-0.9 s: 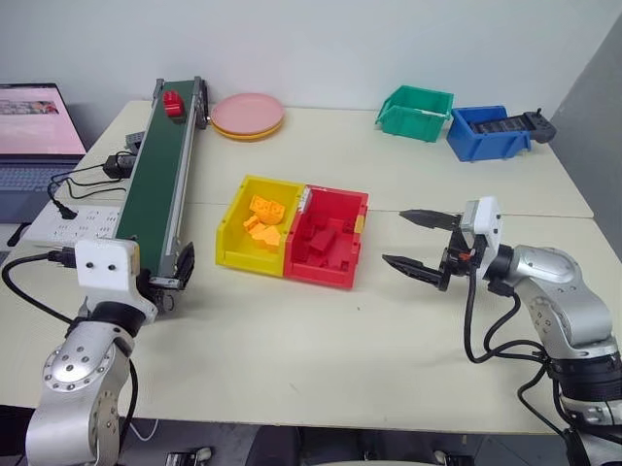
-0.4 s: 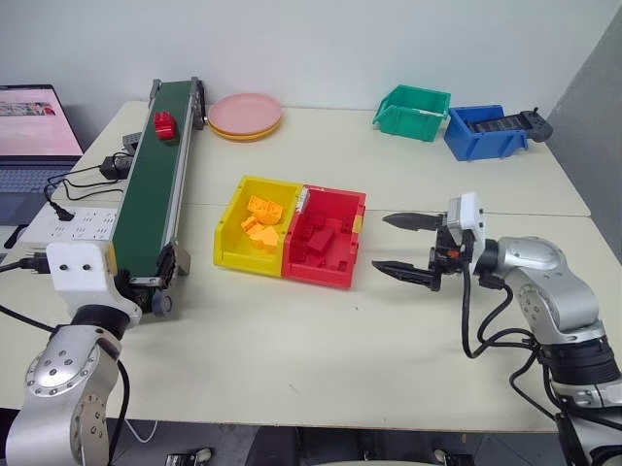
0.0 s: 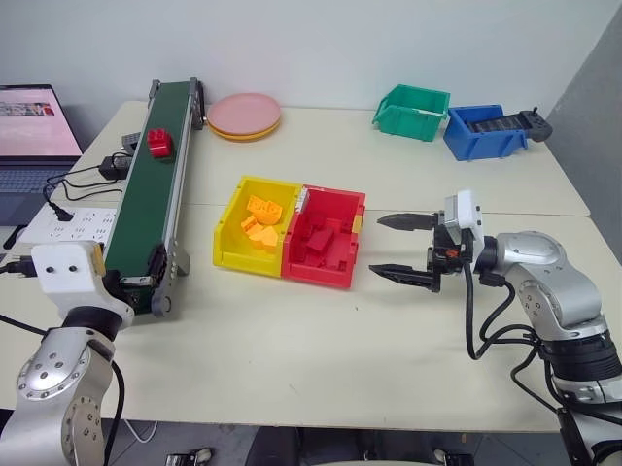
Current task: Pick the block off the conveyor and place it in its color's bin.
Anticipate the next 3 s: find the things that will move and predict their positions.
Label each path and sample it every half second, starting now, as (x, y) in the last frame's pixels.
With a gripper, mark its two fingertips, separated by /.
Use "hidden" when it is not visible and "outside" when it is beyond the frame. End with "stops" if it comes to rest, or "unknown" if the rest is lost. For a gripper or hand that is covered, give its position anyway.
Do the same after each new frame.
red toy block: (159, 143) (151, 175) (143, 207) (133, 242) (119, 247) (176, 217) (307, 206)
left gripper: (101, 244)/(161, 245) (100, 241)/(158, 243) (99, 239)/(154, 241) (105, 242)/(144, 243) (103, 233)/(135, 232) (170, 199)/(197, 205) (314, 188)/(329, 204)
right gripper: (376, 221)/(368, 267) (374, 223)/(367, 268) (373, 225)/(365, 269) (371, 225)/(364, 271) (373, 223)/(365, 268) (379, 225)/(371, 270) (398, 236)/(387, 282)

